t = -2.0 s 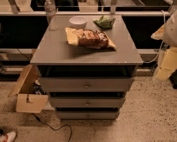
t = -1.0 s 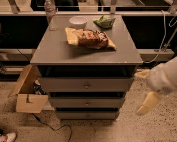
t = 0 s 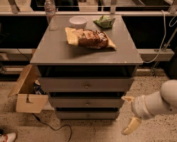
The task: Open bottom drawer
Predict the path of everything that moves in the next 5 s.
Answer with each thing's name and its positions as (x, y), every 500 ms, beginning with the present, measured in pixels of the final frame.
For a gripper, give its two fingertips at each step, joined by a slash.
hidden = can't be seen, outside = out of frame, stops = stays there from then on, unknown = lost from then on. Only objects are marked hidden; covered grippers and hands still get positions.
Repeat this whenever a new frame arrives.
robot gripper with yellow fingers: (122, 98)/(123, 133) (118, 111)/(121, 140) (115, 117)/(118, 141) (111, 120)/(113, 141) (109, 121)/(111, 141) (108, 121)/(109, 141) (106, 121)/(107, 141) (103, 118)/(104, 140) (100, 114)/(101, 138) (98, 111)/(98, 135) (97, 110)/(97, 132)

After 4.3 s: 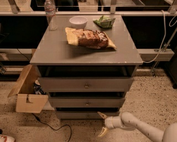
robot gripper with yellow fingers: (98, 112)/(98, 136) (97, 110)/(97, 133) (96, 109)/(96, 130) (95, 108)/(95, 127) (95, 110)/(94, 123) (94, 112)/(94, 120) (93, 114)/(93, 120) (94, 114)/(94, 120) (94, 114)/(94, 120) (94, 112)/(94, 123) (95, 112)/(96, 130)

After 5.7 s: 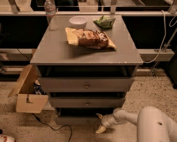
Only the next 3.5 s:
gray wooden drawer with round knob: (87, 116) (87, 120) (87, 122) (87, 123) stops
robot gripper with yellow fingers: (96, 114)/(96, 132) (96, 121)/(96, 131) (96, 125)/(96, 132) (96, 127)/(96, 134) (96, 130)/(96, 136) (96, 130)/(96, 137) (96, 130)/(96, 137) (98, 123)/(99, 141)

